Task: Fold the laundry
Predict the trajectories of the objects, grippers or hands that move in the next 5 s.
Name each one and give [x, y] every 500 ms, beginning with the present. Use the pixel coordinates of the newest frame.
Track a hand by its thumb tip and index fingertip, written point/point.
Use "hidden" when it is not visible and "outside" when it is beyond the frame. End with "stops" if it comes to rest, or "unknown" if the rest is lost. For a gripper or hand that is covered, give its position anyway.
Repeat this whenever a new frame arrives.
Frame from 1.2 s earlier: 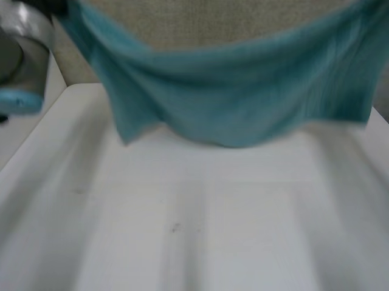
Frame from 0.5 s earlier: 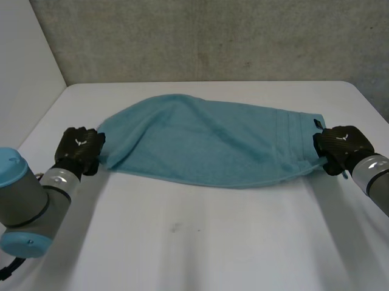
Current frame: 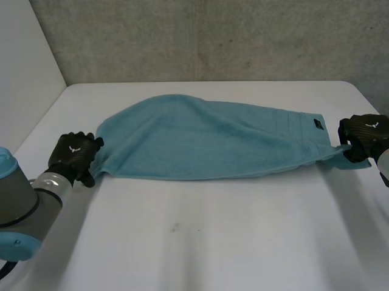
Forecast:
teal towel: [213, 140] [214, 140] [216, 165] [227, 105] [226, 62] [216, 165] [225, 174] [229, 167] [229, 169] [229, 169] [262, 173]
left robot hand: [91, 184]/[101, 144] [96, 169]/[105, 145] [49, 189]/[66, 159] [77, 178]/[93, 156] outside [73, 190]/[88, 163] [78, 174]/[94, 149] [103, 139]/[120, 104] [110, 155]/[125, 105] [112, 171]/[125, 117] [112, 173]/[124, 119]
right robot hand: [349, 157]/[343, 142] [349, 158]/[344, 143] [387, 176]/[377, 164] [379, 171]/[362, 152] outside [357, 184]/[345, 167] [373, 175]/[359, 156] [364, 146]/[358, 108] [372, 178]/[363, 137] [374, 199]/[366, 175] outside

